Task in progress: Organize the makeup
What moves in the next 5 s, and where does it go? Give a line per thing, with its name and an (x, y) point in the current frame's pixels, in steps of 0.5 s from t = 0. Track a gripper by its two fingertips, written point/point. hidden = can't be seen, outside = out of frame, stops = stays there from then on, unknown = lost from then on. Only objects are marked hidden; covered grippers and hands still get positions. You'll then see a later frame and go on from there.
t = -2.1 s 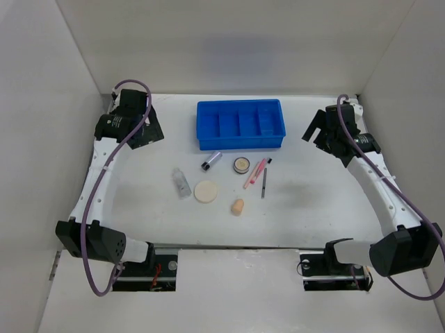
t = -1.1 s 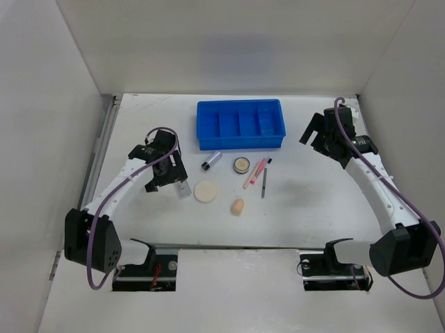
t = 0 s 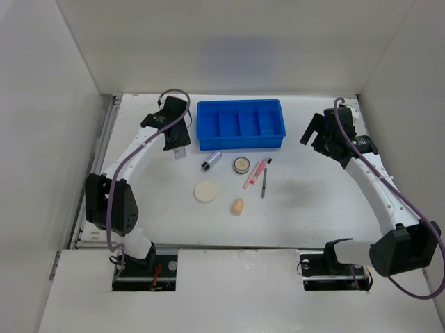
clear plastic bottle: (179, 145) (208, 117) (206, 129) hidden (206, 129) hidden hidden (206, 129) hidden (206, 129) (206, 129)
clear vial with black cap: (211, 161) (211, 161) (211, 161) (211, 161) (211, 161) (215, 161) (216, 142) (214, 129) hidden (215, 131) (215, 131)
round cream powder puff: (206, 191) (206, 191) (206, 191) (206, 191) (206, 191) (206, 191) (206, 191) (206, 191) (206, 191) (206, 191) (214, 175)
robot's left gripper: (175, 146)/(184, 144) (205, 116)/(213, 115) (203, 119)/(222, 118) (208, 152)/(227, 159) (204, 160)/(220, 167) (212, 162)/(219, 165) (217, 111)/(225, 113) (204, 120)/(226, 120) (211, 148)/(220, 150) (204, 192)/(220, 197) (213, 190)/(214, 190)
robot's right gripper: (305, 139)/(328, 150) (306, 142)/(329, 153) (308, 143)/(331, 154) (306, 147)/(329, 158) (306, 147)/(329, 158) (307, 147)/(330, 158) (306, 148)/(329, 159) (309, 147)/(332, 158) (309, 147)/(333, 158) (307, 148)/(330, 159) (307, 150)/(330, 161)

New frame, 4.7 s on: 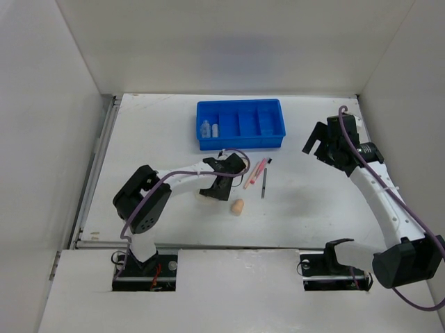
round cream powder puff: (206, 191) (220, 162) (228, 139) (230, 126) (229, 128) (229, 128) (229, 128) (229, 128) (229, 128) hidden (229, 128)
beige makeup sponge: (238, 207) (238, 207) (238, 207) (238, 207) (238, 207) (238, 207) (236, 206) (232, 147) (232, 129) hidden hidden
robot's left gripper: (208, 195)/(218, 197) (222, 166)/(223, 166) (239, 117)/(240, 117) (230, 122)/(245, 121) (233, 127)/(246, 129) (229, 194)/(246, 204) (236, 207)/(241, 210) (235, 153)/(238, 153) (225, 127)/(241, 128) (228, 130)/(243, 133) (234, 167)/(256, 172)

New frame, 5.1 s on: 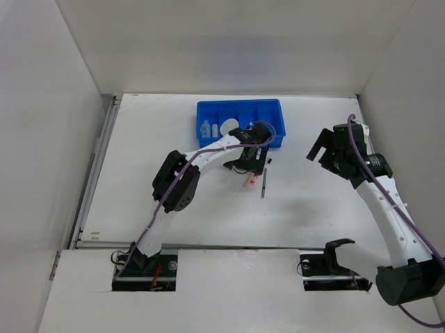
round black-rimmed powder jar: (241, 165) (241, 165) (243, 159) (256, 133) (254, 128) (251, 131) stops
dark grey makeup pencil: (264, 183) (264, 183) (264, 183) (264, 183) (264, 183) (264, 183) (264, 183) (264, 183) (274, 172) (278, 120) (274, 125)
robot's left gripper: (233, 169)/(254, 174) (232, 165)/(250, 168) (233, 164)/(247, 166) (253, 120)/(268, 122) (247, 122)/(261, 122) (243, 114)/(266, 115) (199, 108)/(228, 107) (187, 130)/(216, 131) (185, 132)/(214, 133) (184, 149)/(212, 151) (181, 151)/(209, 153)
robot's right gripper: (311, 155)/(334, 166) (311, 155)/(334, 167) (311, 155)/(334, 167) (310, 155)/(333, 167) (310, 156)/(333, 168) (306, 157)/(322, 165) (260, 181)/(272, 183) (261, 184)/(269, 185) (275, 180)/(275, 180) (280, 111)/(280, 111) (270, 106)/(282, 108)

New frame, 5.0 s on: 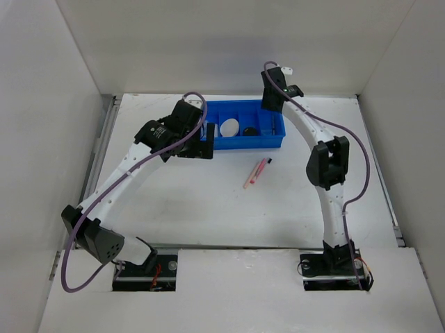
pink makeup brush: (258, 171) (258, 171) (258, 171) (259, 169) (261, 169) (262, 169) (266, 171) (268, 171) (268, 171) (269, 163) (272, 123)
peach makeup stick: (251, 175) (251, 175) (251, 175) (249, 174) (247, 173) (247, 173) (249, 174) (251, 175) (253, 176) (255, 177) (260, 179)
pink eyebrow brush with black bristles: (262, 170) (262, 170) (262, 170) (262, 170) (262, 170) (264, 170) (269, 173) stops
robot's right gripper: (270, 106)/(282, 108) (280, 154)/(283, 155) (261, 172)/(265, 173) (260, 165)/(264, 167) (263, 164)/(266, 165) (258, 161)/(262, 162) (262, 164)/(268, 166) (265, 163)/(271, 165) (265, 167)/(271, 169) (269, 166)/(271, 166) (276, 103)/(278, 103)

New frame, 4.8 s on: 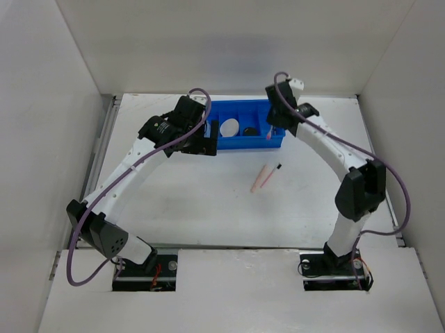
pink makeup brush: (273, 127) (272, 114) (271, 125) stops
peach makeup stick: (259, 178) (262, 180) (262, 180) (262, 180) (262, 180) (262, 178) (269, 143) (269, 123) (261, 127) stops
pink eyebrow brush with black bristles: (270, 176) (270, 176) (270, 176) (270, 176) (270, 176) (277, 178) (277, 178) (277, 178) (277, 178) (276, 178) (273, 166)
robot's right gripper: (274, 119)/(276, 120) (275, 108)/(284, 110) (284, 124)/(289, 125) (262, 173)/(268, 175) (260, 176)/(266, 178) (262, 175)/(264, 175) (273, 110)/(275, 110) (270, 112)/(282, 114) (280, 156)/(288, 157) (272, 178)/(278, 179) (276, 173)/(276, 173)

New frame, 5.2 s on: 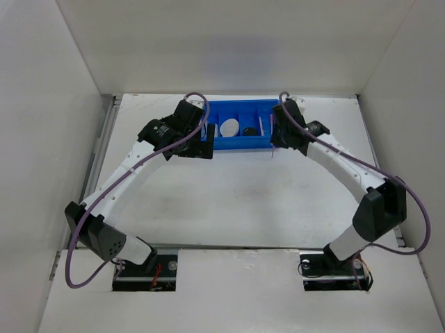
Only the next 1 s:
pink eyebrow brush with black bristles: (275, 143) (270, 111) (268, 125)
robot's right gripper: (275, 140)/(275, 140) (269, 108)/(271, 109) (285, 106)/(306, 115)

